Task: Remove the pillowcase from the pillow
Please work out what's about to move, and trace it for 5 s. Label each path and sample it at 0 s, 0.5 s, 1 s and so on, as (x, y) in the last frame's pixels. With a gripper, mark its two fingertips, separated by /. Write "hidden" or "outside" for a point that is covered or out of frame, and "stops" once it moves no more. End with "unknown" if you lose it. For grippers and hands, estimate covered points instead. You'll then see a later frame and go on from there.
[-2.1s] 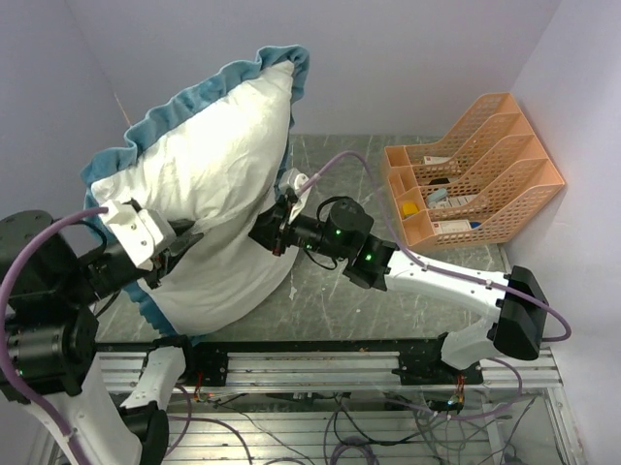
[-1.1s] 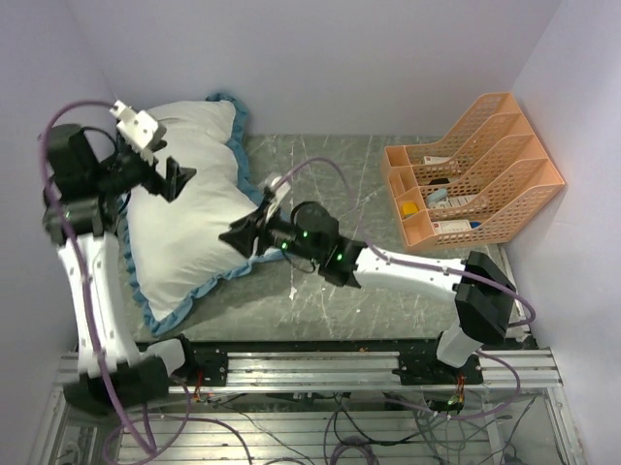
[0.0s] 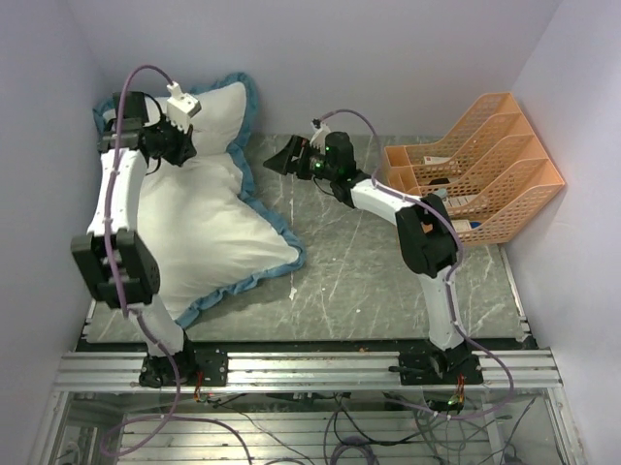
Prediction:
white pillowcase with blue ruffle: (194, 203) (212, 198) (207, 198) (221, 200) (203, 199) (206, 202) (195, 179) (191, 146) (194, 159) (200, 174) (203, 172)
robot's left gripper: (199, 154)/(199, 154) (216, 199)/(216, 199) (210, 210)/(210, 210) (209, 216)/(209, 216) (208, 227)/(208, 227) (208, 232)/(208, 232) (180, 173)/(203, 217) (128, 116)/(168, 160) (174, 142)/(200, 180) (186, 166)/(186, 166) (191, 175)/(191, 175)
robot's right gripper: (263, 165)/(281, 169) (269, 162)/(276, 166) (270, 178)/(264, 168) (285, 186)/(282, 167) (256, 167)/(282, 156) (267, 166)/(290, 160) (239, 119)/(239, 119) (232, 76)/(232, 75) (226, 124)/(226, 123) (233, 138)/(231, 122) (275, 178)/(304, 157)

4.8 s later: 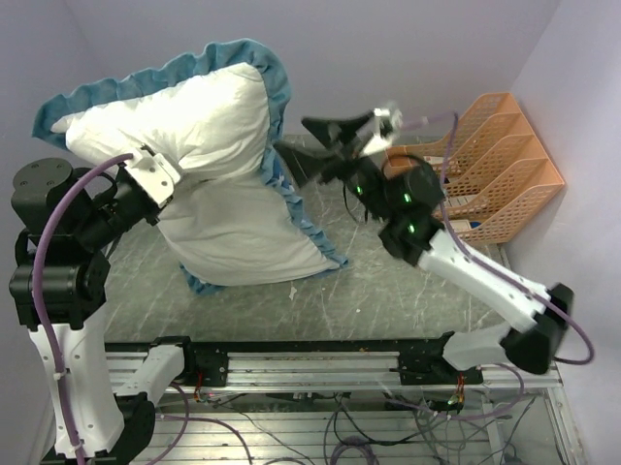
white pillowcase with blue ruffle: (199, 167) (212, 185) (216, 191) (216, 188) (215, 187) (205, 175) (208, 170) (196, 164) (190, 159) (178, 156) (175, 160)
white inner pillow: hidden hidden hidden hidden (215, 191) (209, 181) (211, 177) (198, 170) (192, 166) (180, 164) (177, 166)
robot's left gripper: (185, 168)/(185, 168) (209, 192)/(209, 192) (217, 202)/(217, 202) (214, 202)/(214, 202) (212, 202)/(212, 202) (203, 187)/(203, 187) (197, 181)/(197, 181) (184, 166)/(184, 166) (182, 165)/(182, 165) (182, 167)/(182, 167) (187, 170)/(187, 170)
robot's right gripper: (275, 141)/(300, 118) (231, 219)/(262, 197) (213, 228)/(245, 207) (250, 219)/(251, 219) (263, 227)/(264, 227) (281, 231)/(281, 231) (309, 224)/(310, 224) (257, 242)/(290, 218) (189, 214)/(228, 184) (176, 200)/(214, 168) (176, 208)/(210, 165)

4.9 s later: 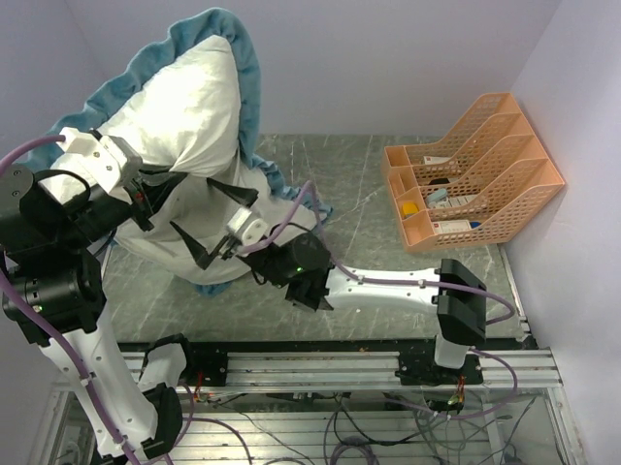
white pillowcase with blue ruffle: (177, 160) (168, 159) (162, 157) (156, 155) (151, 154) (140, 163) (126, 201) (140, 180) (152, 155) (152, 153) (140, 168)
white inner pillow: (179, 167) (170, 163) (164, 161) (158, 159) (153, 157) (142, 167) (128, 202) (142, 182) (153, 158) (154, 156) (142, 170)
robot's left gripper: (185, 169)/(185, 169) (185, 165)/(185, 165) (169, 159)/(194, 186) (160, 179)/(186, 213) (144, 131)/(165, 148) (146, 112)/(159, 122) (152, 121)/(163, 131) (158, 149)/(189, 184) (161, 159)/(185, 190) (183, 134)/(199, 153) (192, 114)/(202, 125)
robot's right gripper: (171, 219)/(206, 177) (159, 176)/(192, 137) (179, 159)/(180, 158) (184, 155)/(185, 154) (180, 159)/(181, 158) (151, 179)/(152, 178) (138, 264)/(138, 263) (195, 157)/(196, 157) (184, 165)/(185, 165) (184, 158)/(185, 158) (174, 162)/(175, 161)

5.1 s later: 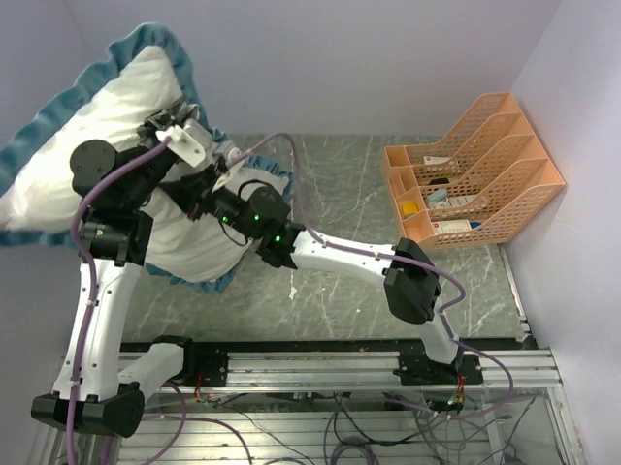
white pillowcase with blue ruffle: (136, 172) (144, 251) (152, 211) (160, 188) (167, 169) (164, 164) (163, 163) (161, 168) (141, 161) (143, 159) (146, 156)
robot's left gripper: (188, 97)/(199, 106) (182, 98)/(190, 105) (182, 134)/(212, 169) (193, 152)/(215, 187) (178, 145)/(200, 175) (181, 133)/(200, 151) (187, 132)/(209, 154) (188, 145)/(201, 160) (192, 180)/(212, 217) (185, 178)/(204, 208) (179, 158)/(188, 168)
robot's right gripper: (156, 185)/(157, 184) (158, 250)/(159, 249) (189, 150)/(190, 150) (193, 163)/(194, 162) (206, 165)/(207, 164) (201, 164)/(202, 164) (193, 166)/(194, 166) (187, 178)/(188, 177) (179, 172)/(179, 172) (187, 171)/(188, 171) (189, 168)/(190, 168)

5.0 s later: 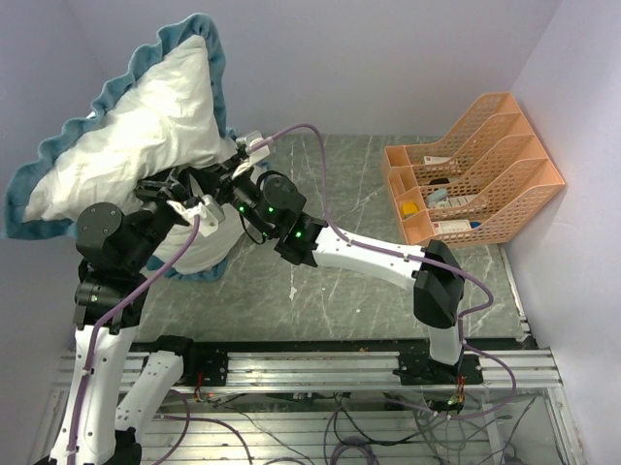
white pillowcase with blue ruffle: (146, 156) (151, 152) (139, 200) (158, 170) (187, 143) (206, 130) (207, 119) (192, 109) (185, 115) (178, 120) (177, 137)
white inner pillow: hidden (157, 155) (144, 207) hidden hidden hidden (207, 125) (192, 115) (185, 120) (179, 125) (179, 146)
robot's left gripper: (178, 158)/(188, 169) (184, 140)/(187, 142) (177, 98)/(180, 100) (178, 128)/(205, 155) (179, 136)/(210, 173) (168, 151)/(189, 170) (126, 103)/(168, 121) (170, 135)/(202, 166) (181, 111)/(201, 132) (168, 94)/(189, 109) (170, 76)/(195, 96)
robot's right gripper: (189, 168)/(190, 168) (185, 170)/(186, 170) (164, 232)/(165, 231) (168, 215)/(168, 214) (235, 123)/(236, 123) (223, 142)/(224, 142) (235, 128)/(236, 128) (215, 121)/(216, 121) (204, 135)/(205, 135) (193, 144)/(194, 143) (172, 176)/(173, 175)

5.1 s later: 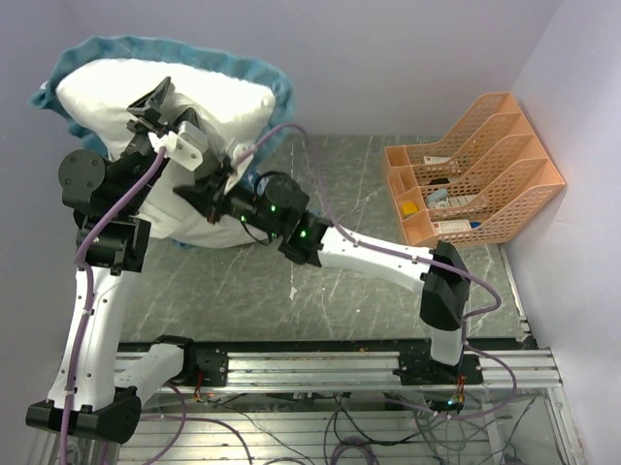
white pillowcase with blue ruffle: (177, 140) (201, 176) (208, 187) (210, 193) (210, 197) (211, 200) (213, 204) (214, 209) (217, 218) (219, 224) (222, 225)
white inner pillow: (179, 149) (201, 186) (206, 197) (207, 202) (206, 206) (206, 209) (206, 211) (206, 216) (206, 224) (207, 229) (210, 232)
robot's left gripper: (173, 78)/(195, 97) (206, 113)/(222, 133) (227, 141)/(234, 150) (228, 152)/(232, 156) (229, 158)/(231, 160) (234, 163)/(235, 163) (240, 169)/(240, 169) (243, 175)/(243, 175) (237, 179)/(237, 179) (225, 178)/(227, 181) (234, 187)/(234, 187)
robot's right gripper: (172, 192)/(173, 191) (234, 244)/(235, 243) (252, 254)/(259, 245) (227, 227)/(257, 197) (213, 233)/(239, 194) (225, 219)/(249, 180) (212, 214)/(231, 177) (210, 203)/(211, 201) (209, 241)/(210, 239) (228, 264)/(229, 262) (217, 287)/(235, 253)

